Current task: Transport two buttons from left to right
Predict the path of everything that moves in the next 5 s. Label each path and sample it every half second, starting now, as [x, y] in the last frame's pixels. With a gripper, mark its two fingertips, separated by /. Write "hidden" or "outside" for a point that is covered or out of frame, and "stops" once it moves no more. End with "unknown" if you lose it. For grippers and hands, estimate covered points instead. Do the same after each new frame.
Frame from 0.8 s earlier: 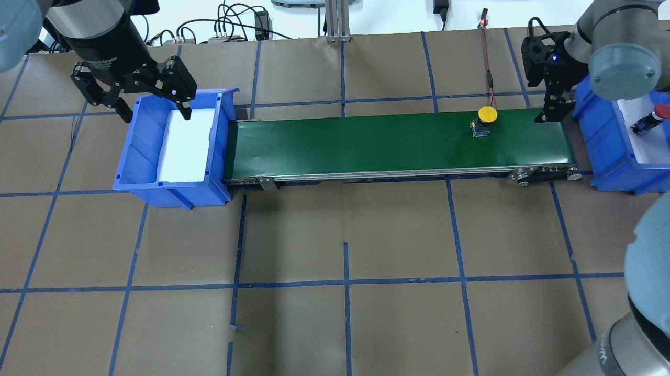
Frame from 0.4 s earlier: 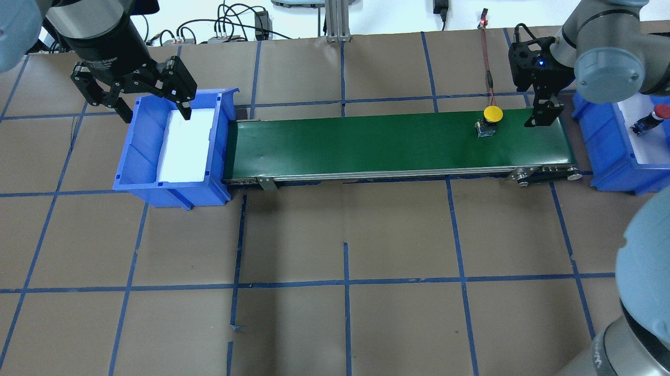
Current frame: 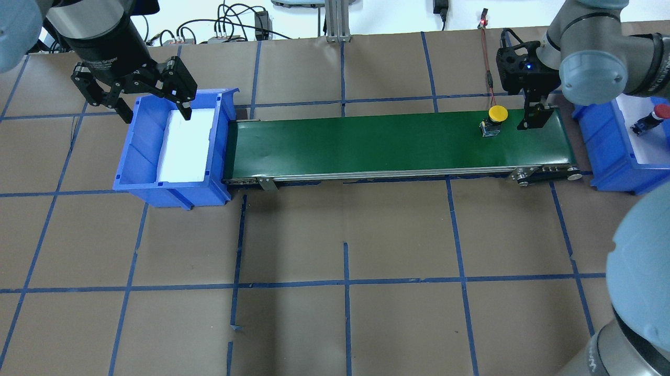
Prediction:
yellow-capped push button: [494, 121] [500, 120] [504, 120] [510, 119] [533, 106] [614, 77] [659, 123] [652, 133] [649, 136] stops
robot's right gripper: [521, 127]/[513, 95] [514, 138]/[505, 107] [514, 139]/[505, 108] [515, 136]/[506, 110] [532, 116]/[529, 104] [649, 93]/[646, 79] [664, 135]/[658, 122] [645, 147]/[639, 134] [655, 151]/[641, 120] outside/[663, 68] [587, 86]/[599, 48]

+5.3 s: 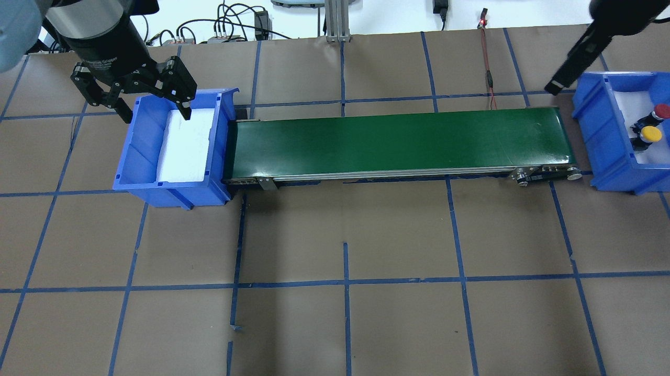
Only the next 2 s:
robot's right gripper: [537, 93]/[566, 64] [488, 94]/[536, 83] [464, 91]/[516, 83] stops

